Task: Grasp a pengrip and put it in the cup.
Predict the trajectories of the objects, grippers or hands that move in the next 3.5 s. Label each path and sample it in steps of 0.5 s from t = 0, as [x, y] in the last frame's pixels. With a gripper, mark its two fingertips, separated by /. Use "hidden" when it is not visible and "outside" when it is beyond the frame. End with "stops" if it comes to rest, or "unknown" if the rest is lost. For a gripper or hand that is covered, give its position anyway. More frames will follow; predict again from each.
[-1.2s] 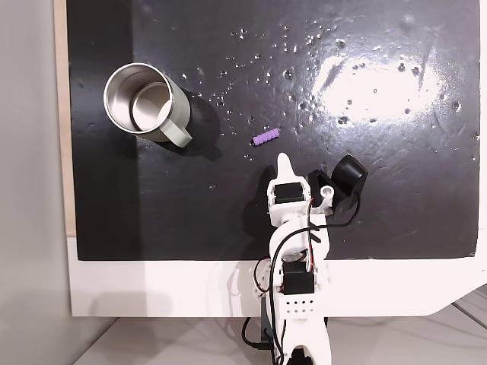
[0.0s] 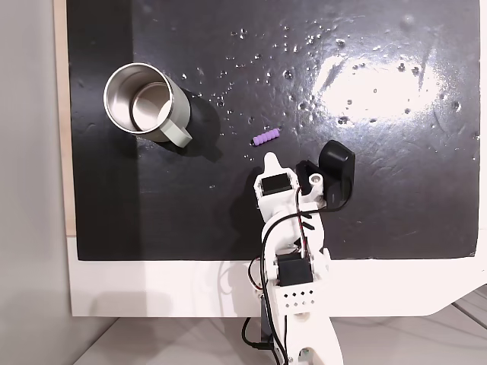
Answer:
gripper: [275, 155]/[275, 155] [278, 138]/[277, 135] [267, 137]/[264, 123] [269, 146]/[265, 132] [269, 145]/[269, 144] [258, 138]/[258, 137] [217, 104]/[216, 103] [156, 106]/[155, 106]

